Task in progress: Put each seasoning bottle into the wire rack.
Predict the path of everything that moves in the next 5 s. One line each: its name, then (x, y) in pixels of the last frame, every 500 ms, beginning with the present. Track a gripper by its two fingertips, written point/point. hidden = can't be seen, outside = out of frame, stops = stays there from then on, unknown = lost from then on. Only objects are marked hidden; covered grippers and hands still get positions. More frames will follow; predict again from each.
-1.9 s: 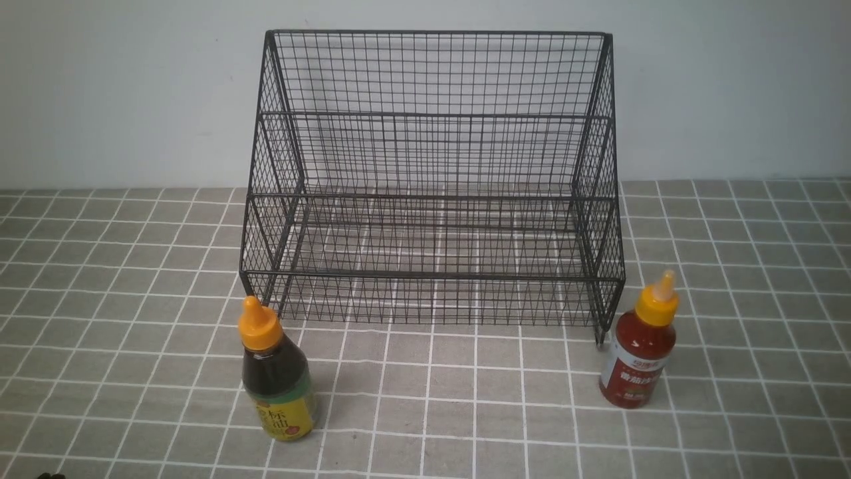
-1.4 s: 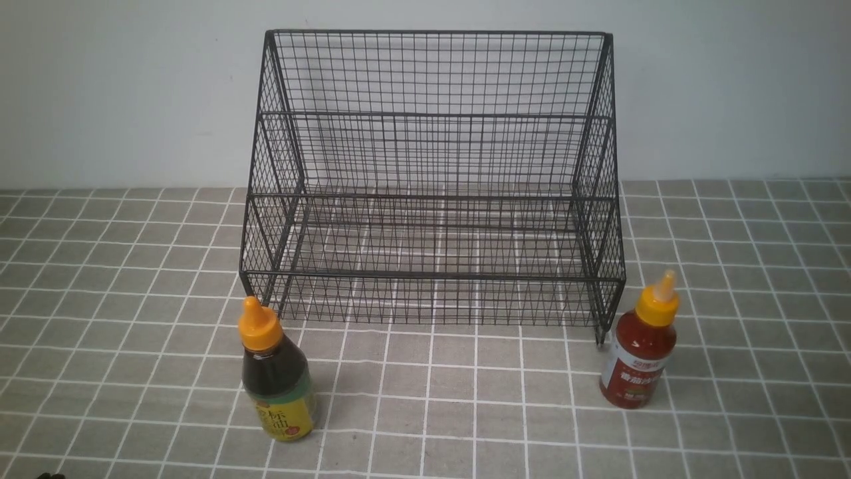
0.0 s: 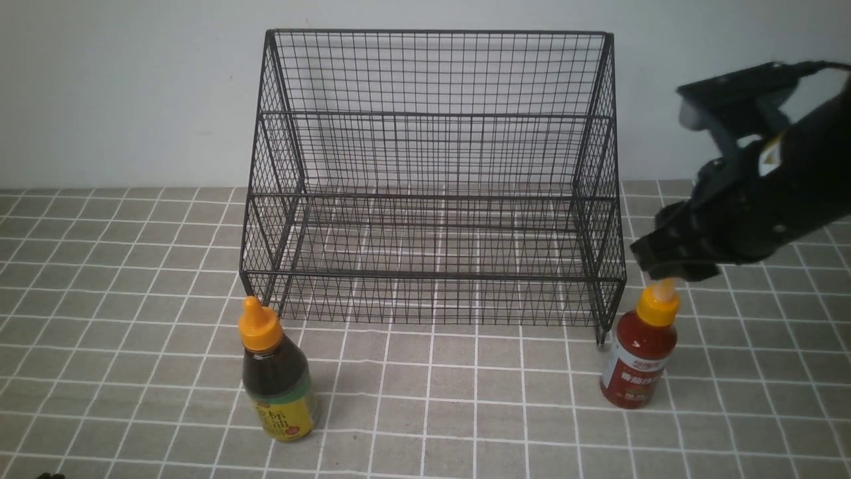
red sauce bottle with orange cap: (641, 347) (641, 347) (664, 251) (584, 225) (551, 237) (551, 249) stops
robot's left gripper: outside outside outside outside outside outside outside (91, 330)/(91, 330) (219, 287)/(219, 287) (216, 278)/(266, 301) (229, 327)/(282, 348)
robot's right gripper: (657, 265)/(686, 255) (631, 319)/(677, 301) (667, 206)/(701, 193) (553, 144)/(583, 132) (541, 217)/(568, 205) (536, 224)/(569, 208) (621, 6)/outside outside outside outside outside

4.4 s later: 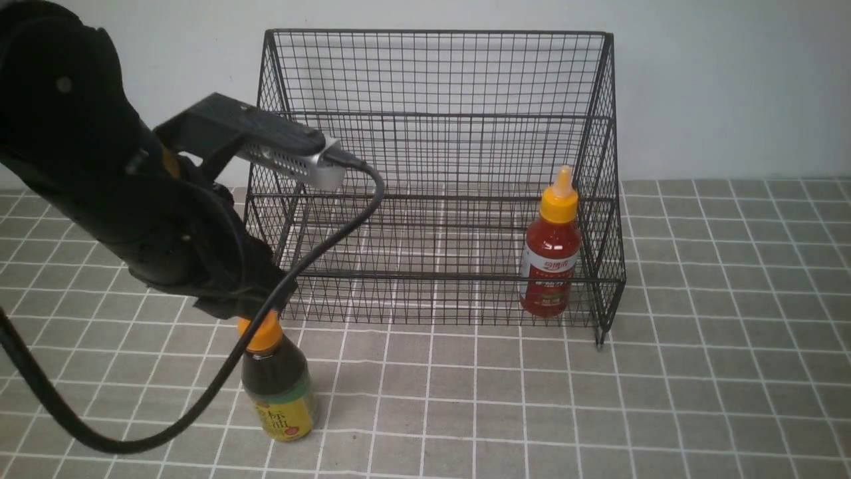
dark sauce bottle with yellow label: (275, 375) (273, 375) (263, 374) (291, 263) (314, 197) (322, 235) stops
robot's left gripper: (227, 292)/(261, 308) (225, 314)/(284, 338) (242, 337)/(275, 349) (270, 182)/(308, 187) (293, 141)/(329, 144) (309, 197)/(343, 202) (275, 149)/(314, 154) (123, 131)/(123, 131) outside outside outside

